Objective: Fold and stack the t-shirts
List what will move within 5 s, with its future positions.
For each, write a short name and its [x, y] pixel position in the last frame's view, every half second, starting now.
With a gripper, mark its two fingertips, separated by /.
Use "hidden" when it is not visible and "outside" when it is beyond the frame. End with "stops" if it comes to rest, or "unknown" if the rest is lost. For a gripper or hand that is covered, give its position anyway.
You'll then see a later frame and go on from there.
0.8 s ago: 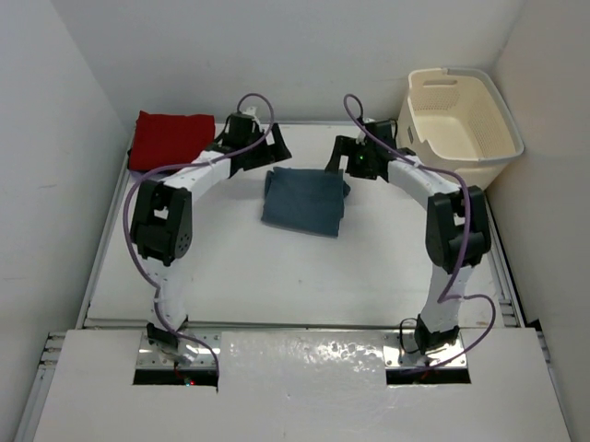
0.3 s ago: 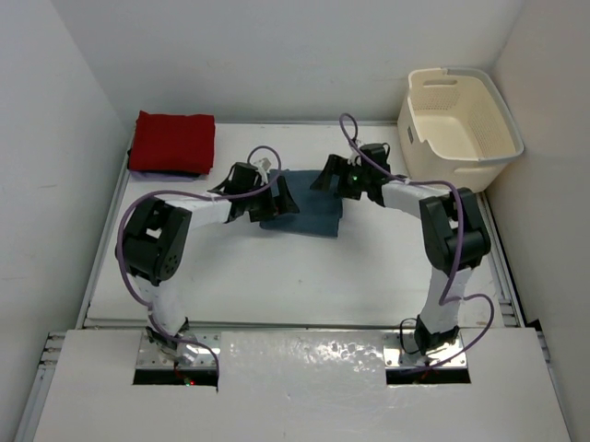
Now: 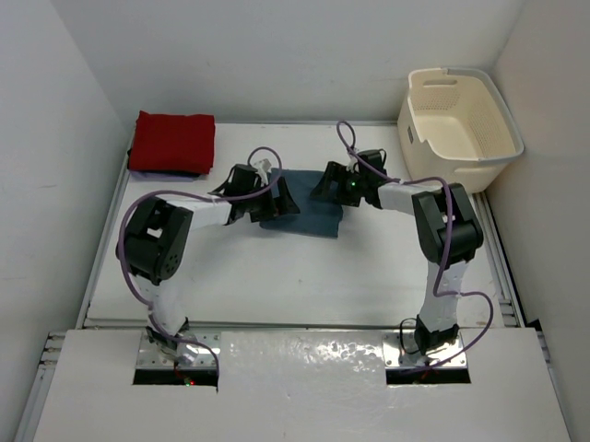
folded blue t-shirt: [302, 203] [302, 203] [302, 203] [302, 203] [296, 201] [262, 173] [220, 150] [207, 137] [194, 125] [178, 130] [174, 136]
robot's left gripper: [275, 217]/[299, 212] [263, 186]/[291, 182] [256, 198]/[283, 196] [271, 195]/[284, 195] [273, 192]/[275, 192] [244, 154]/[247, 155] [210, 130]/[212, 131] [193, 120]/[196, 121] [184, 106]/[187, 107] [157, 107]/[160, 108] [138, 120]/[159, 122]
robot's right gripper: [312, 194]/[334, 201] [318, 185]/[341, 187] [329, 203]/[354, 202] [333, 209]/[359, 208] [338, 210]/[366, 208] [346, 213]/[375, 210] stops

